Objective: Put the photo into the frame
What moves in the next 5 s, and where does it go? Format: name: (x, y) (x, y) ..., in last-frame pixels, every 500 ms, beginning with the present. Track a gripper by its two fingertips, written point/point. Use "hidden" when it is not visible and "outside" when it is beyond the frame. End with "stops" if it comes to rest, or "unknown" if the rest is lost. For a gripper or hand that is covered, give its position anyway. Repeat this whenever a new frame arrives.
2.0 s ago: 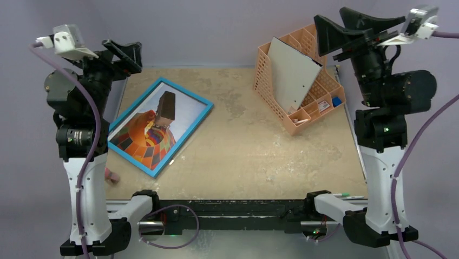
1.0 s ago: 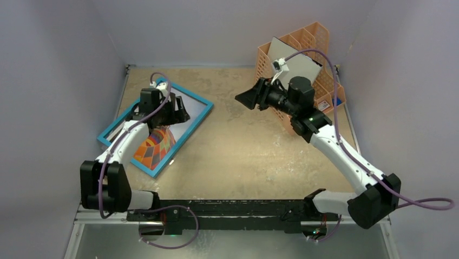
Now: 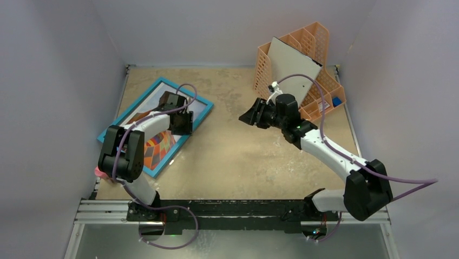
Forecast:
blue wooden picture frame: (156, 123) (157, 126) (151, 111) (148, 96) (174, 92) (208, 80) (214, 79) (215, 82) (221, 86) (224, 91) (227, 101)
clear plastic sheet: (157, 125) (159, 131) stops
robot's left gripper: (183, 134)/(192, 134) (188, 123)/(192, 123) (184, 108)/(188, 108) (181, 91)/(186, 91) (199, 78)/(204, 77) (216, 63)/(218, 61) (216, 64)/(217, 62) (215, 68)/(216, 66) (204, 78)/(212, 70) (194, 88)/(208, 81) (180, 95)/(197, 88)
robot's right gripper: (240, 117)/(247, 119) (241, 119)/(248, 122) (239, 118)/(246, 121) (235, 114)/(244, 118) (226, 107)/(233, 108) (217, 105)/(219, 105) (215, 94)/(214, 95) (211, 97)/(211, 97) (215, 99)/(215, 100) (214, 99)/(215, 100) (219, 98)/(220, 99)

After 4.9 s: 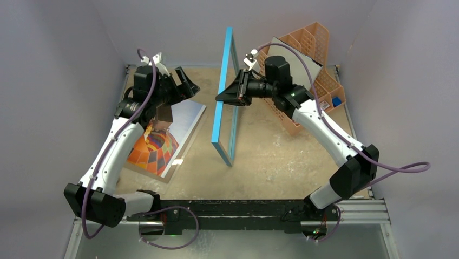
blue wooden picture frame: (227, 99) (227, 109) (218, 112) (226, 128) (228, 132) (228, 132) (228, 132) (228, 132) (228, 132) (229, 133) (233, 138)
robot's left gripper: (182, 94)/(199, 88) (172, 99)/(191, 93) (153, 91)/(172, 82) (144, 90)/(163, 81) (153, 103)/(172, 95) (169, 118)/(185, 109) (174, 131)/(189, 123) (176, 135)/(190, 127) (177, 135)/(191, 128) (177, 136)/(190, 128) (170, 134)/(184, 127)
robot's right gripper: (218, 98)/(219, 99) (210, 98)/(212, 99) (194, 104)/(196, 105) (192, 143)/(195, 144) (187, 136)/(201, 141) (231, 113)/(245, 117) (262, 125)/(274, 128) (272, 118)/(283, 120) (273, 116)/(285, 119) (256, 131)/(267, 132) (262, 139)/(265, 138)

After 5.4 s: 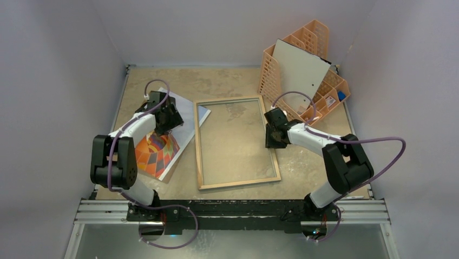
robot's left gripper: (168, 132)/(182, 124) (160, 133)/(175, 125) (145, 137)/(160, 126) (130, 143)/(148, 129) (137, 155)/(154, 143) (137, 152)/(154, 139) (138, 151)/(155, 139) (139, 151)/(156, 139) (146, 139)/(162, 128) (141, 140)/(155, 131) (144, 139)/(154, 133)
robot's right gripper: (269, 146)/(276, 146) (255, 123)/(266, 125) (194, 148)/(203, 152) (178, 164)/(187, 169) (177, 161)/(185, 167) (174, 160)/(180, 165) (175, 160)/(178, 163) (174, 156)/(177, 159) (176, 156)/(179, 159) (176, 152)/(182, 158) (173, 149)/(180, 155)

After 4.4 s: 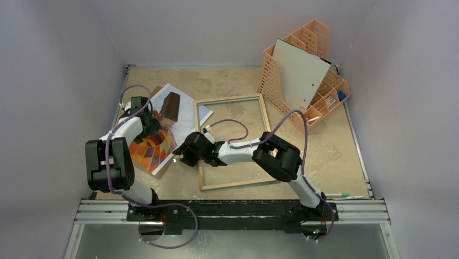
hot-air balloon photo: (161, 127) (161, 126) (160, 125) (159, 124) (158, 124) (156, 126) (152, 126) (146, 122) (138, 120) stops
clear plastic sheet: (161, 129) (161, 129) (160, 128) (159, 127) (158, 127) (157, 128) (154, 127) (152, 125) (158, 129) (176, 128) (195, 131)
robot's left gripper: (141, 140)/(155, 130) (144, 140)/(154, 133) (146, 137)/(153, 132) (146, 136)/(152, 132) (141, 140)/(151, 134) (126, 113)/(141, 102) (126, 108)/(142, 97) (127, 105)/(144, 94) (131, 108)/(147, 97) (140, 117)/(155, 107) (155, 123)/(169, 113)
robot's right gripper: (176, 152)/(182, 158) (173, 148)/(180, 155) (175, 149)/(178, 152) (172, 147)/(174, 149) (174, 149)/(174, 149) (174, 149)/(174, 149) (174, 147)/(174, 147) (165, 136)/(165, 136) (179, 137)/(179, 137) (193, 127)/(193, 127) (223, 129)/(223, 129)

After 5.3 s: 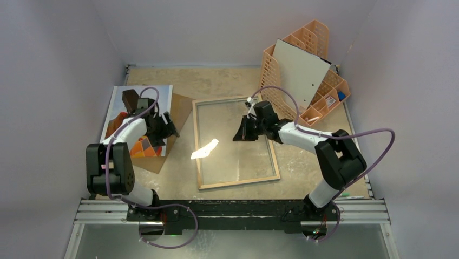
clear plastic sheet: (208, 138) (206, 138) (203, 137) (203, 138) (214, 128) (227, 127) (228, 129) (226, 129) (225, 127) (226, 131) (227, 132)
robot's left gripper: (165, 143)/(179, 135) (167, 148)/(181, 141) (167, 148)/(181, 141) (168, 148)/(182, 141) (171, 138)/(185, 131) (186, 140)/(197, 136) (193, 134)/(198, 132) (188, 127)/(196, 126) (178, 119)/(187, 117) (177, 121)/(185, 119) (179, 123)/(186, 121)
robot's right gripper: (234, 139)/(234, 139) (228, 138)/(231, 139) (224, 134)/(227, 135) (223, 137)/(223, 137) (238, 121)/(238, 121) (251, 119)/(251, 119) (250, 122)/(250, 122) (247, 122)/(247, 122) (245, 118)/(245, 118) (244, 124)/(244, 124) (243, 122)/(243, 122)

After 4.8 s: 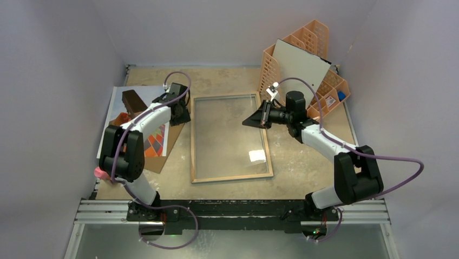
robot's right gripper: (243, 122)/(243, 122) (242, 125)/(242, 125) (243, 126)/(243, 126) (247, 127)/(247, 127) (249, 131)/(249, 131) (250, 132)/(250, 132) (250, 134)/(250, 134) (249, 130)/(249, 130) (249, 131)/(249, 131) (250, 135)/(250, 135) (250, 135)/(250, 135)

